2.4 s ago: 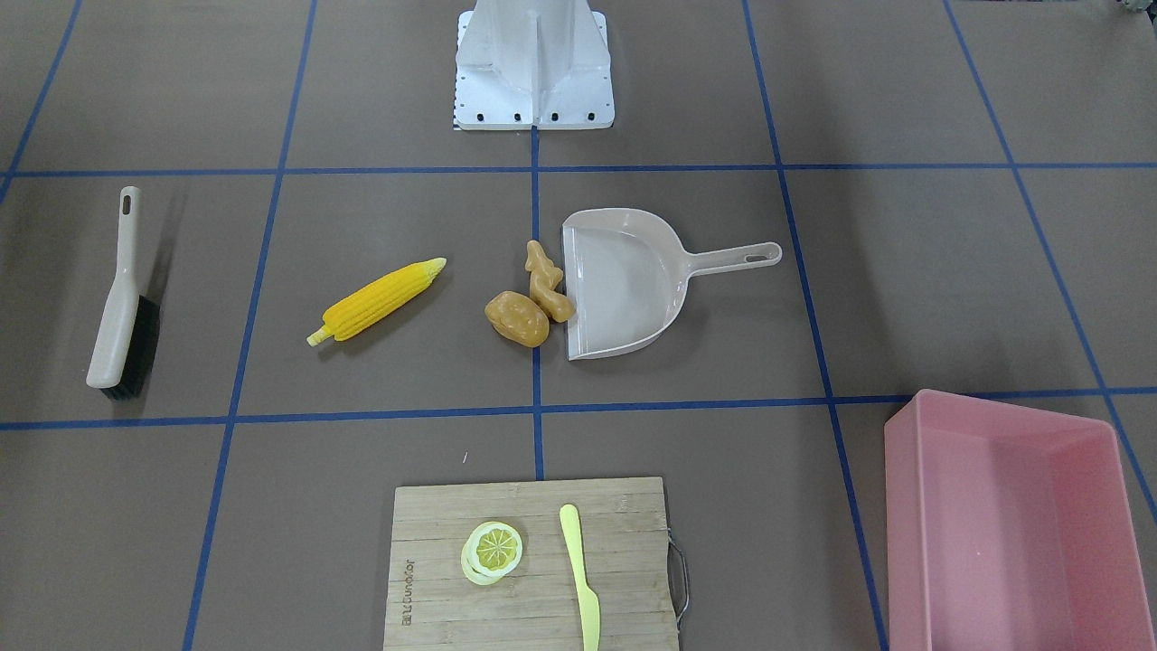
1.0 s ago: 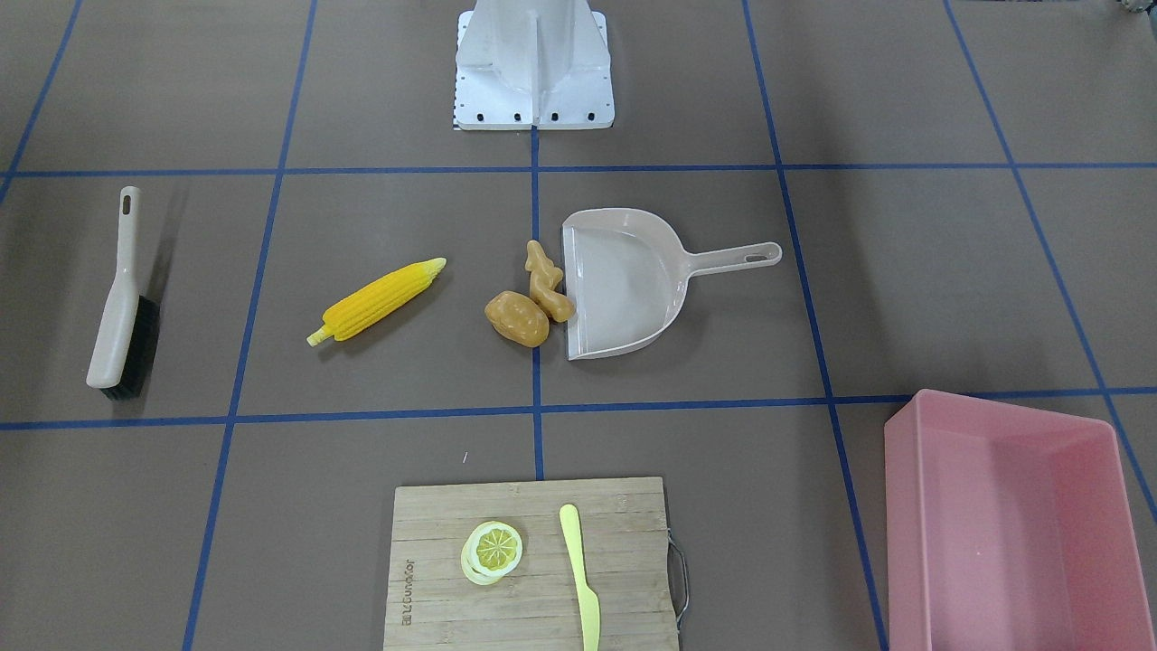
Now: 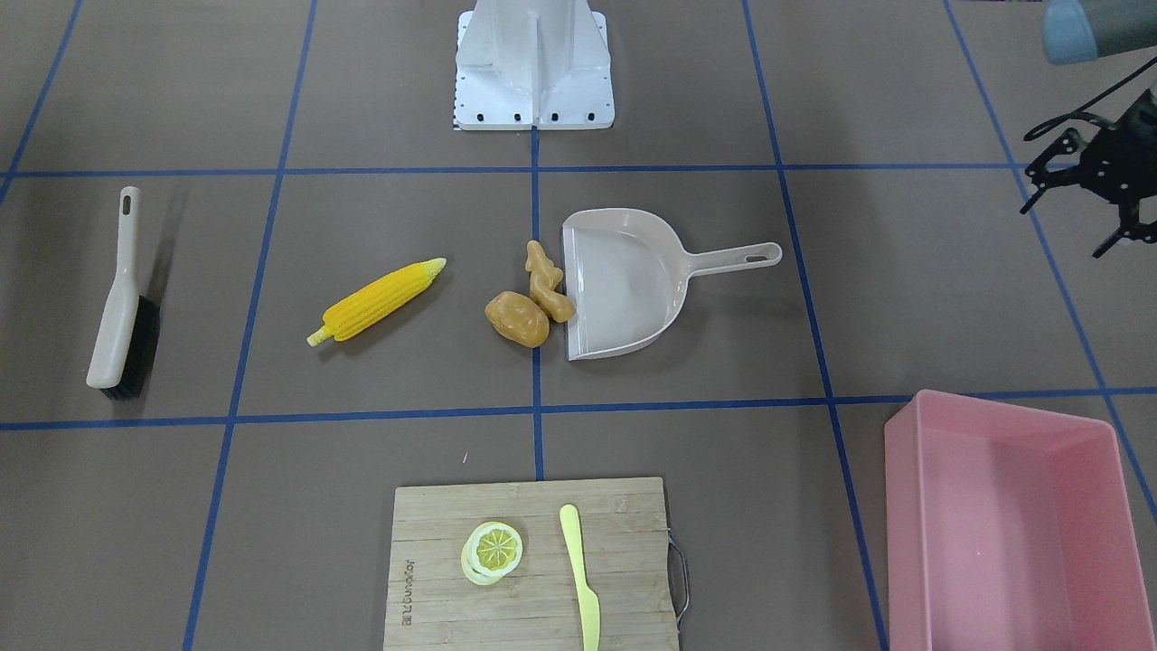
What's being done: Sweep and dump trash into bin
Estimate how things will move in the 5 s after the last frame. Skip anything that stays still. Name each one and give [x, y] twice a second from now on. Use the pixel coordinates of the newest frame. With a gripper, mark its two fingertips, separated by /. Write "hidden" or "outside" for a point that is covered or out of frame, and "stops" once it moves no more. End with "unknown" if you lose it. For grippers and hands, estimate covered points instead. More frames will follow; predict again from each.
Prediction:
robot's left gripper: [1079, 241]/[1014, 204] [917, 267]/[873, 222] [831, 271]/[799, 223] [808, 272]/[780, 222] [774, 279]/[750, 229] [729, 274]/[709, 223] [718, 273]/[701, 222] [719, 284]/[703, 233] [730, 295]/[714, 246] [738, 295]/[721, 246] [744, 293]/[727, 244]
robot's right gripper: outside outside [65, 244]/outside [130, 246]/[61, 253] [159, 257]/[92, 264] [172, 247]/[107, 251] [156, 230]/[114, 233] [157, 231]/[116, 233] [153, 235]/[135, 237] [135, 238]/[116, 240] [197, 243]/[177, 245]

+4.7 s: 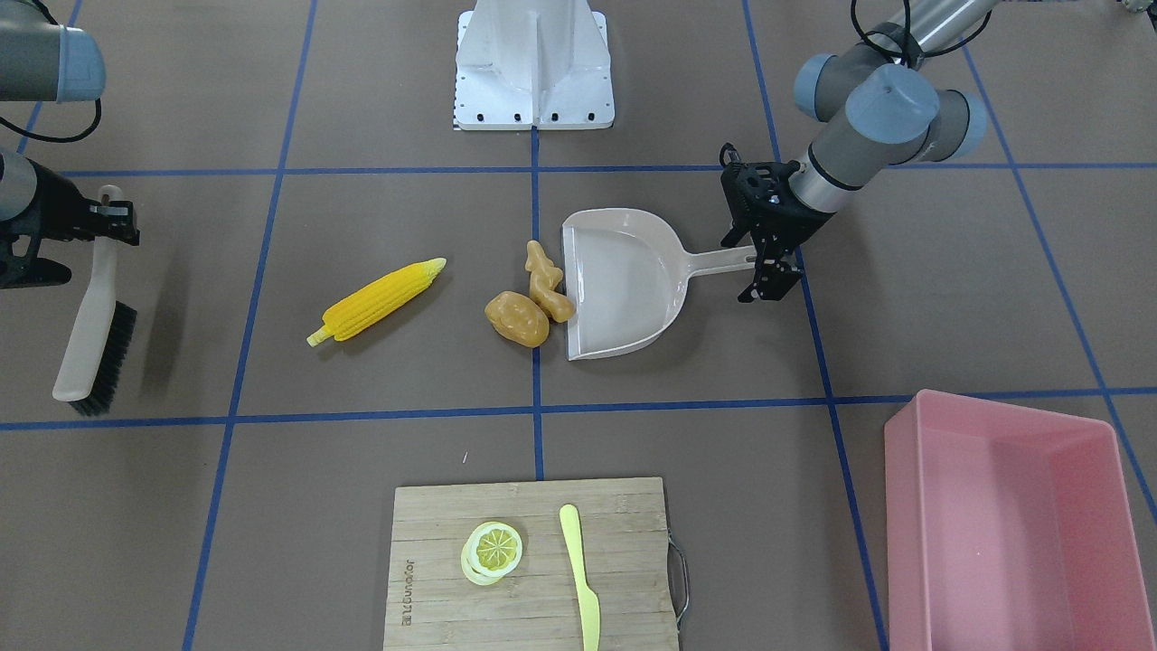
white hand brush with black bristles: [96, 316] [168, 309] [240, 303] [312, 296] [357, 304] [398, 314] [418, 315] [399, 300] [398, 287] [406, 276] [414, 264]
yellow corn cob: [378, 300] [383, 298] [388, 296] [393, 293] [417, 295] [444, 298] [462, 299] stops
robot's right gripper: [147, 241]/[127, 243] [216, 242]/[197, 244] [262, 235]/[243, 237] [319, 215]/[301, 217] [359, 214]/[342, 215] [409, 236]/[392, 237] [458, 246]/[441, 247] [439, 243]/[421, 243] [424, 176]/[407, 176] [398, 166]/[381, 165] [406, 173]/[389, 171]

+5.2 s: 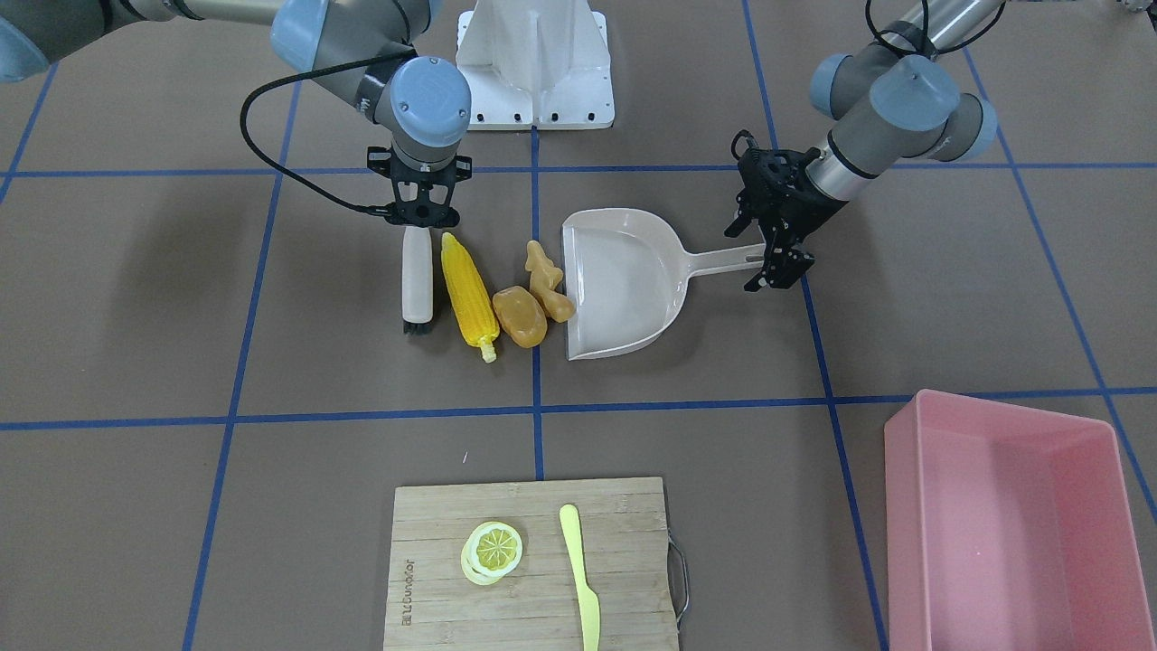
white hand brush with black bristles: [418, 259] [471, 266] [521, 267] [565, 253] [588, 242] [546, 242] [456, 254] [390, 269] [341, 282] [245, 281] [148, 280]
white dustpan: [640, 280] [640, 280] [640, 280] [640, 280] [640, 280] [640, 280] [639, 283] [639, 288] [652, 284] [812, 291] [972, 297]
yellow corn cob: [468, 295] [509, 297] [549, 297] [587, 293] [598, 292] [596, 293] [599, 297] [604, 304] [617, 299] [787, 308] [957, 317]
brown potato: [519, 316] [551, 321] [584, 322] [620, 315] [634, 313] [635, 313] [638, 317] [642, 324] [658, 318] [838, 320] [1019, 322]
tan ginger root: [548, 282] [564, 275] [587, 268] [628, 264] [644, 262] [644, 262] [644, 265] [644, 272] [657, 266] [803, 267] [949, 267]
robot's left gripper: [743, 284]/[724, 236] [744, 285]/[725, 237] [744, 285]/[724, 237] [744, 285]/[724, 237] [744, 286]/[724, 238] [737, 283]/[720, 243] [727, 269]/[723, 261] [725, 264]/[725, 263] [729, 255]/[728, 254] [814, 245]/[814, 244] [1007, 221]/[1005, 220]
robot's right gripper: [423, 179]/[406, 178] [474, 194]/[458, 193] [522, 203]/[506, 203] [573, 189]/[557, 191] [609, 176]/[593, 179] [591, 160]/[574, 163] [478, 163]/[459, 165] [403, 186]/[383, 187] [349, 204]/[329, 204] [273, 207]/[252, 207] [186, 194]/[165, 196]

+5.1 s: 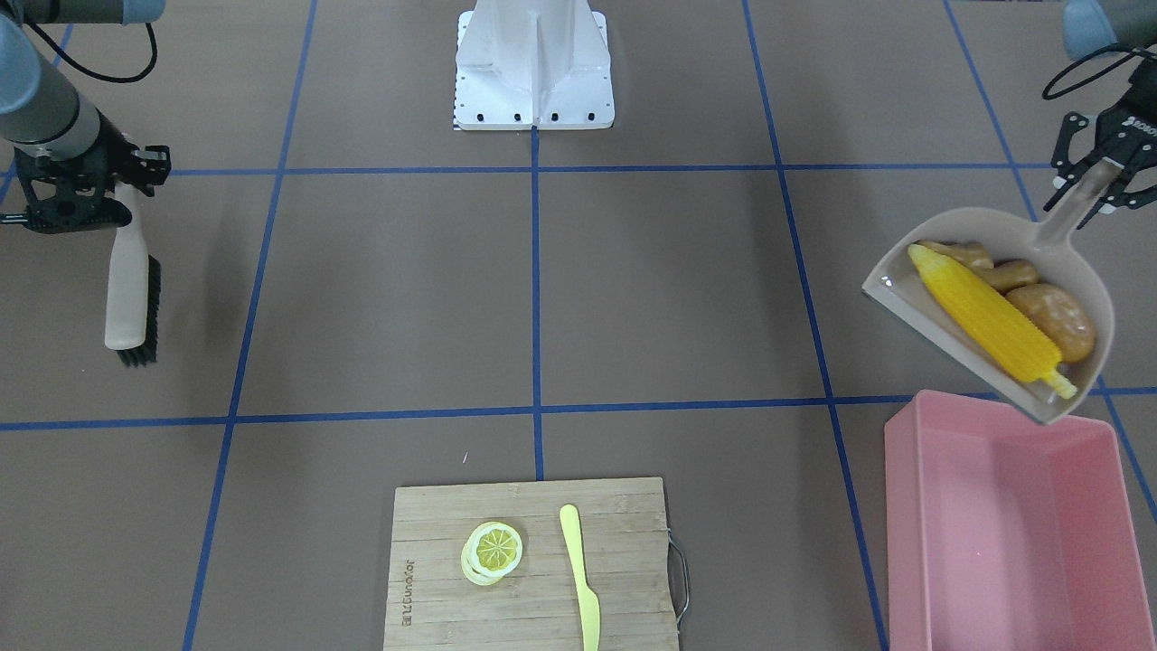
white hand brush with black bristles: [130, 280] [100, 261] [101, 273] [108, 289] [118, 294] [130, 297] stops
white dustpan: [1001, 298] [1081, 313] [1105, 382] [1119, 460] [1119, 447] [1118, 423] [1122, 417] [1129, 425] [1136, 443] [1056, 423] [893, 367]
yellow corn cob: [989, 318] [1077, 342] [1090, 433] [1092, 535] [1056, 586] [1015, 631] [1000, 647] stops
brown potato: [1052, 322] [1129, 327] [1146, 412] [1154, 510] [1102, 541] [1042, 565] [1020, 573] stops
tan ginger root: [976, 268] [1059, 285] [1082, 368] [1096, 460] [1090, 458] [1081, 445] [1082, 441] [1074, 450] [1005, 480] [971, 495] [971, 495]
robot's left gripper: [1038, 213]/[1036, 213] [1121, 211]/[1120, 211] outside outside outside outside outside outside outside outside [956, 380]/[954, 378]
robot's right gripper: [166, 192]/[144, 194] [117, 179]/[97, 182] [119, 200]/[100, 203] [124, 212]/[105, 215] [127, 219]/[109, 222] [136, 223]/[116, 226] [153, 221]/[104, 229] [146, 233]/[78, 246] [154, 254]/[83, 262] [40, 281]/outside outside

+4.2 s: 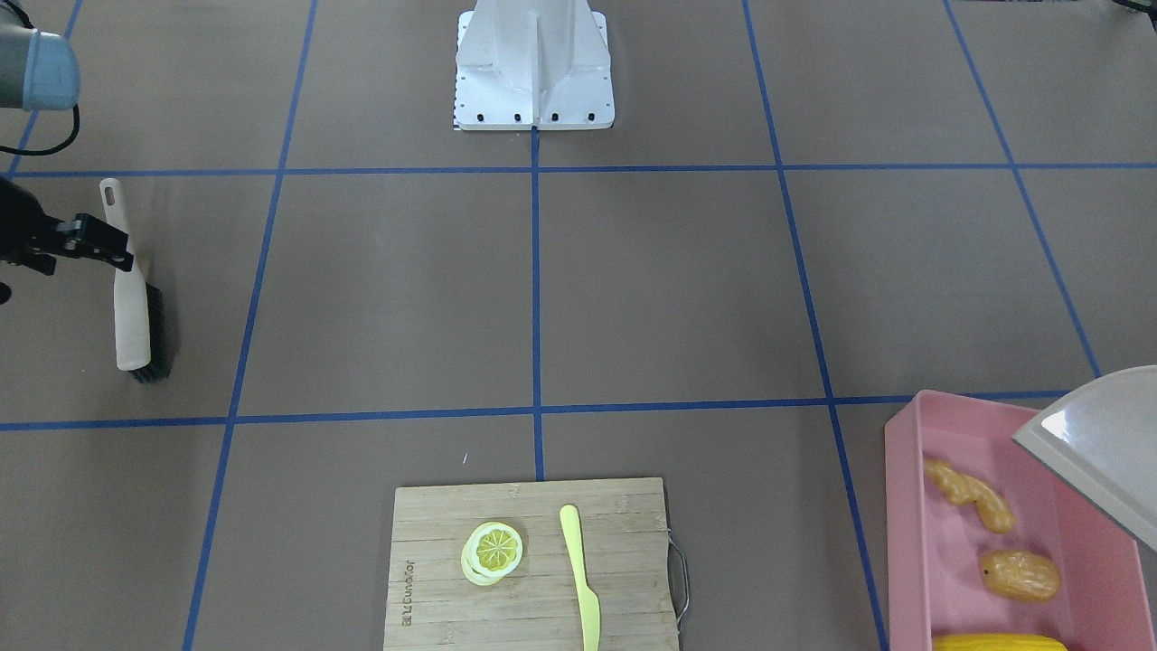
white dustpan: [1139, 452] [976, 396] [814, 339] [651, 283] [638, 263] [643, 247] [646, 257] [649, 266] stops
robot's left gripper: outside [1140, 410]/[1138, 408] [830, 319]/[829, 318] [739, 260]/[739, 259] [732, 252]/[732, 250] [735, 234]/[735, 233] [735, 235]/[734, 232] [735, 237]/[732, 227] [751, 246]/[738, 202] [889, 269]/[844, 228] [1050, 231]/[980, 213]
robot's right gripper: [120, 266]/[47, 269] outside outside outside outside outside outside stops

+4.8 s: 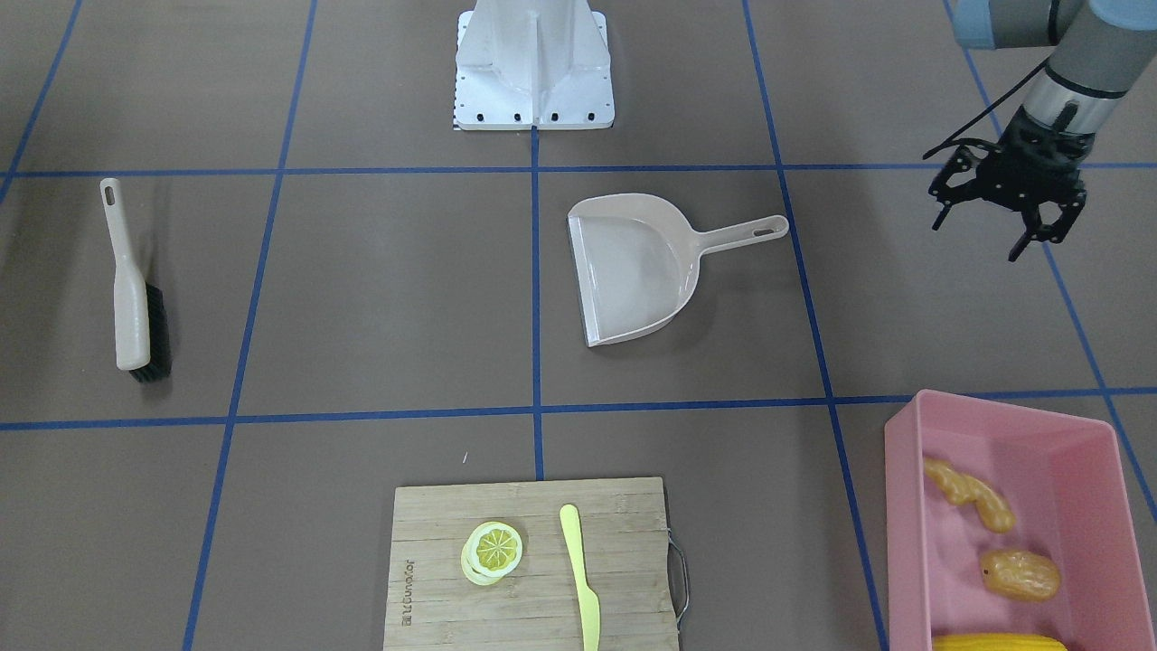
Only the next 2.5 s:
robot's left gripper: [991, 251]/[924, 223] [1130, 211]/[1063, 208] outside/[1114, 211] outside/[1133, 201] outside/[1155, 198] outside/[1153, 184]

